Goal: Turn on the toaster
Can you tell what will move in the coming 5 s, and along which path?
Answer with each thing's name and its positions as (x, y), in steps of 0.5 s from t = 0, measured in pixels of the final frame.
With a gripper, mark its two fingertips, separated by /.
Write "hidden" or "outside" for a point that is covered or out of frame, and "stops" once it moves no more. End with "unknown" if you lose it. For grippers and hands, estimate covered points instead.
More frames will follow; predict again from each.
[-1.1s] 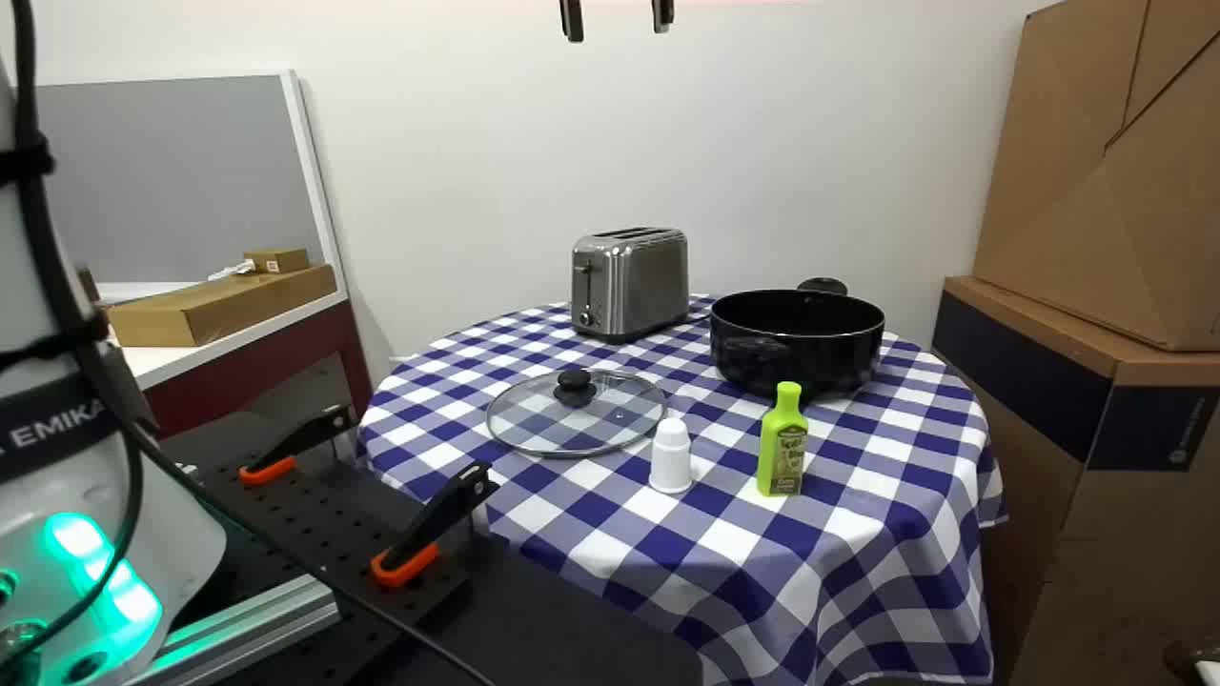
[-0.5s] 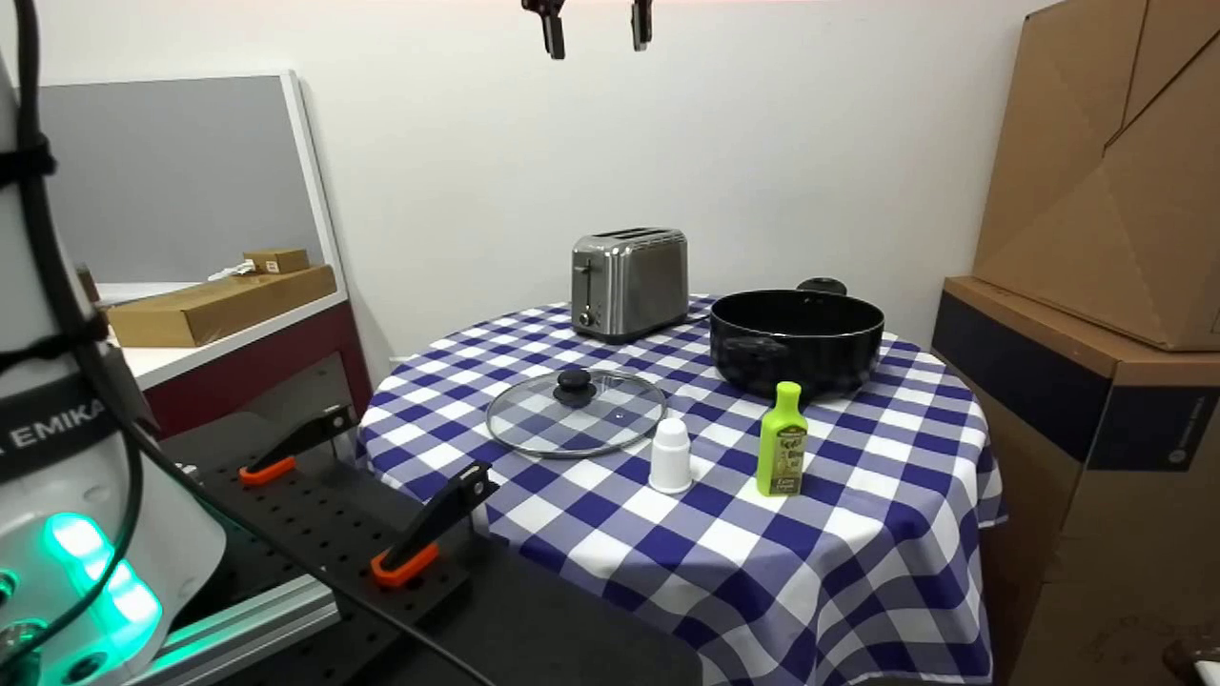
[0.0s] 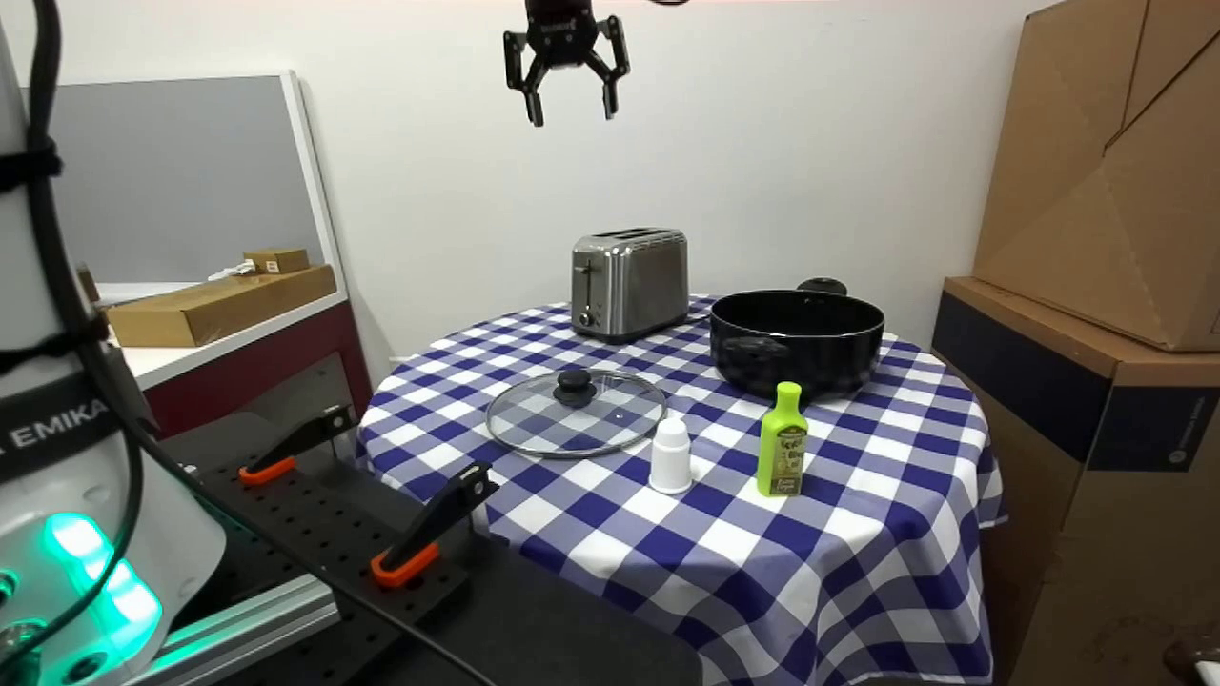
black toaster lever: (581, 269) (581, 269) (581, 269) (581, 269) (581, 269) (581, 269) (581, 269) (582, 272) (583, 282) (584, 294) (585, 307)
gripper: (610, 119)/(545, 127) (608, 176)/(552, 185) (580, 214)/(545, 222) (573, 232)/(569, 233) (576, 247)/(576, 247) (579, 243)/(578, 244) (575, 255)/(574, 255) (582, 266)/(581, 266) (579, 276)/(579, 277) (582, 290)/(581, 290) (582, 302)/(581, 302)

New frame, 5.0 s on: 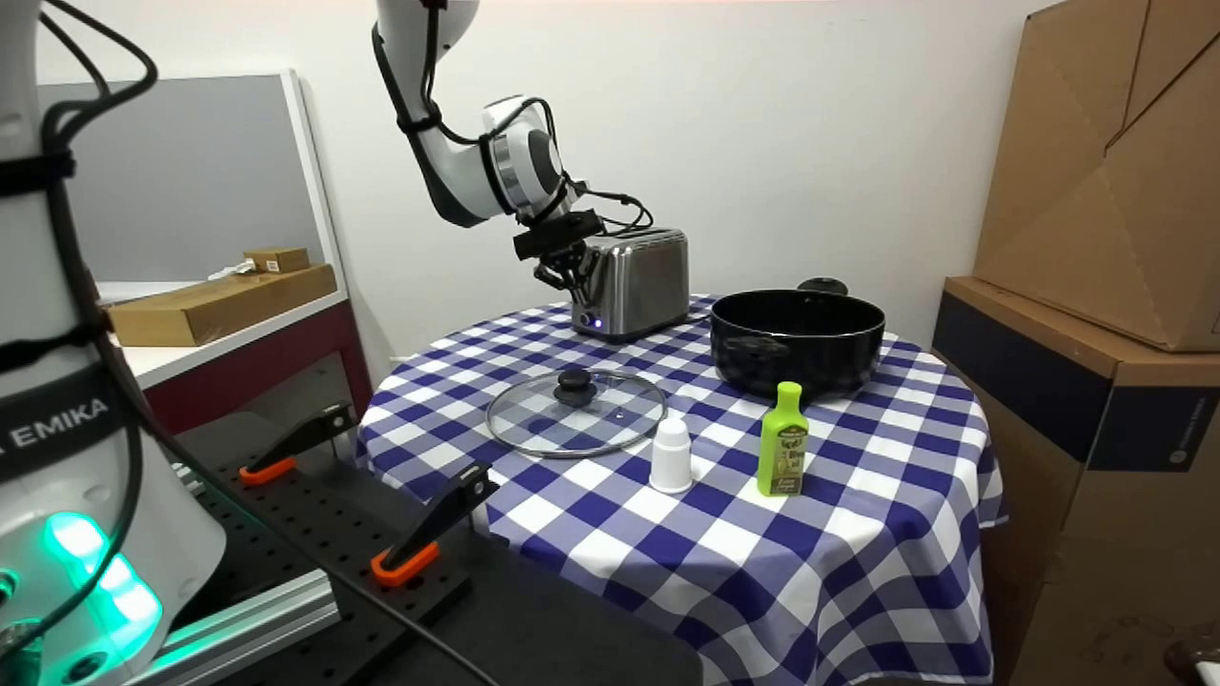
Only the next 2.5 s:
gripper: (582, 302)/(581, 302) (576, 302)/(576, 302) (575, 269)/(574, 269) (583, 234)/(580, 234) (552, 225)/(523, 218) (564, 185)/(509, 180)

